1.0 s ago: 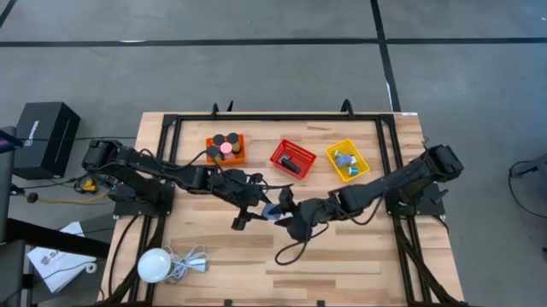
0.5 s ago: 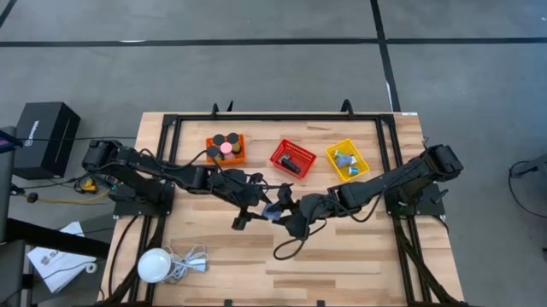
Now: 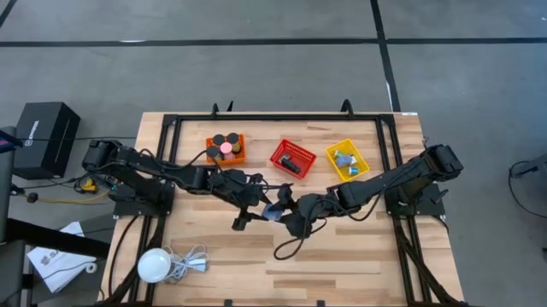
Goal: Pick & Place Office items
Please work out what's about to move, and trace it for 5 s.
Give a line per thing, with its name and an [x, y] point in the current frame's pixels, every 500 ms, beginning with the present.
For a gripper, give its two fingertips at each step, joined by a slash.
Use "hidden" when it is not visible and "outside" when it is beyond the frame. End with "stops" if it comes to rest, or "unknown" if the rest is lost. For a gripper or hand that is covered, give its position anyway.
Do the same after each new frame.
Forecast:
robot's left gripper: [272, 206]/[268, 219] [272, 206]/[268, 219] [273, 206]/[268, 219] [274, 202]/[269, 219] [274, 198]/[270, 215] [274, 198]/[271, 215] [275, 197]/[271, 214] [275, 198]/[271, 215] [275, 198]/[271, 215] [275, 198]/[271, 215] [272, 193]/[269, 210]
robot's right gripper: [275, 221]/[269, 211] [273, 217]/[269, 212] [273, 217]/[269, 212] [274, 217]/[271, 212] [292, 208]/[289, 202] [335, 184]/[334, 178] [347, 164]/[347, 158] [347, 156]/[347, 150] [340, 155]/[341, 148] [340, 159]/[342, 147] [336, 166]/[339, 153]

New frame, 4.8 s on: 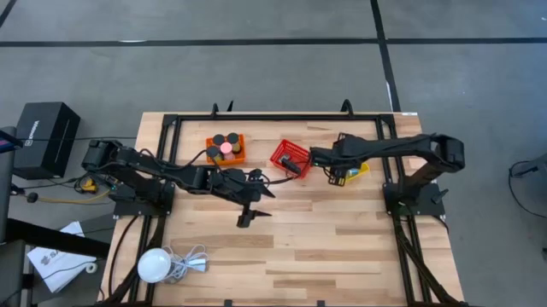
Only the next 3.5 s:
robot's left gripper: [275, 197]/[271, 214] [252, 173]/[249, 192] [217, 164]/[214, 183] [215, 161]/[216, 179] [217, 165]/[218, 182] stops
robot's right gripper: [337, 164]/[340, 152] [336, 165]/[341, 152] [347, 172]/[349, 157] [356, 172]/[357, 159] [348, 185]/[348, 171] [345, 189]/[344, 175] stops

